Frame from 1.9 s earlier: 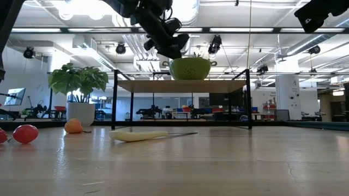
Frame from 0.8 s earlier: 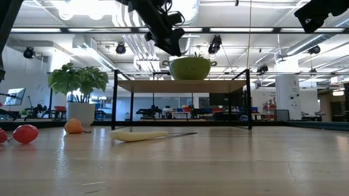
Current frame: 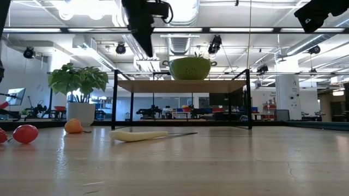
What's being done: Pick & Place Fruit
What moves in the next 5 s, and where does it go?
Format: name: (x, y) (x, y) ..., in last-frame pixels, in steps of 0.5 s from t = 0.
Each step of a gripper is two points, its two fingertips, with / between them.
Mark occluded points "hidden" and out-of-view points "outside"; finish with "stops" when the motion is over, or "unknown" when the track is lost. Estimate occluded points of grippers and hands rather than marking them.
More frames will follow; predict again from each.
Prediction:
orange fruit: (74, 126) (74, 126) (74, 126) (74, 126) (74, 126) (74, 126) (73, 126) (73, 126) (79, 123) (131, 91) (182, 41)
robot's left gripper: (150, 55)/(151, 56) (112, 72)/(108, 74) (81, 99)/(70, 103) (77, 112)/(62, 117) (77, 128)/(61, 134) (78, 129)/(63, 135) (79, 129)/(65, 135) (74, 130)/(66, 134) (74, 130)/(66, 134) (129, 106)/(123, 108) (195, 34)/(195, 35)

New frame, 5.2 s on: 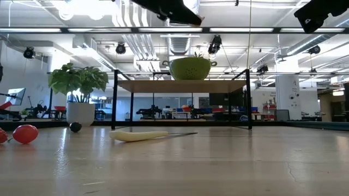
orange fruit: (195, 21) (188, 26) (187, 47) (188, 56) hidden hidden hidden hidden hidden hidden hidden
robot's left gripper: (198, 23)/(200, 23) (190, 28)/(194, 25) (190, 50)/(193, 49) (188, 56)/(193, 55) (186, 57)/(192, 56) (175, 48)/(179, 47) (133, 57)/(133, 55) (95, 73)/(94, 71) (74, 99)/(76, 99) (71, 115)/(75, 114) (73, 121)/(77, 120)

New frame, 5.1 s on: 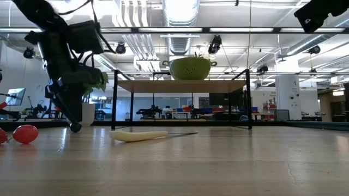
dark round berry: (75, 127) (75, 127) (75, 127) (76, 126) (79, 125) (103, 104) (141, 70) (179, 35) (192, 44) (189, 56) hidden
robot's left gripper: (74, 122)/(78, 121) (68, 130)/(73, 130) (72, 130)/(77, 129) (72, 130)/(76, 130) (78, 128)/(81, 128) (96, 121)/(99, 118) (153, 31)/(152, 23) (180, 37)/(183, 34) (191, 44)/(195, 43) (185, 59)/(189, 59) (185, 56)/(191, 57)

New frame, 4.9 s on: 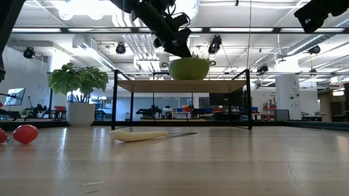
red cherry with stem: (25, 134) (25, 134) (25, 134) (25, 134) (25, 134) (25, 134) (25, 134) (25, 134) (26, 134) (35, 134) (54, 134)
robot's left gripper: (185, 58)/(190, 58) (179, 43)/(183, 41) (175, 12)/(176, 3) outside (64, 25)/(33, 10) (39, 86)/(14, 90) (44, 107)/(23, 113) (34, 129)/(13, 138) (35, 136)/(15, 145) (34, 138)/(23, 143) (44, 134)/(37, 137)

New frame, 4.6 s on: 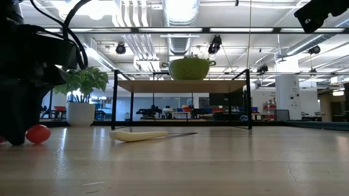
red cherry with stem: (37, 134) (59, 134) (67, 134) (67, 134) (67, 134) (68, 134) (89, 117) (141, 77) (193, 36) (188, 39) (183, 42)
robot's left gripper: (35, 138)/(23, 143) (52, 128)/(47, 130) (49, 126)/(48, 127) (56, 120)/(44, 124) (56, 127)/(45, 133) (56, 138)/(51, 142) (54, 140)/(54, 140) (98, 109)/(98, 109) (185, 46)/(185, 46) (186, 33)/(186, 33) (178, 47)/(178, 47)

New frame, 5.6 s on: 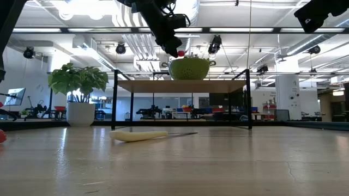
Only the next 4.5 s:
robot's left gripper: (176, 56)/(177, 57) (173, 56)/(174, 58) (164, 49)/(164, 55) (150, 48)/(148, 52) (118, 32)/(107, 28) outside outside outside outside outside

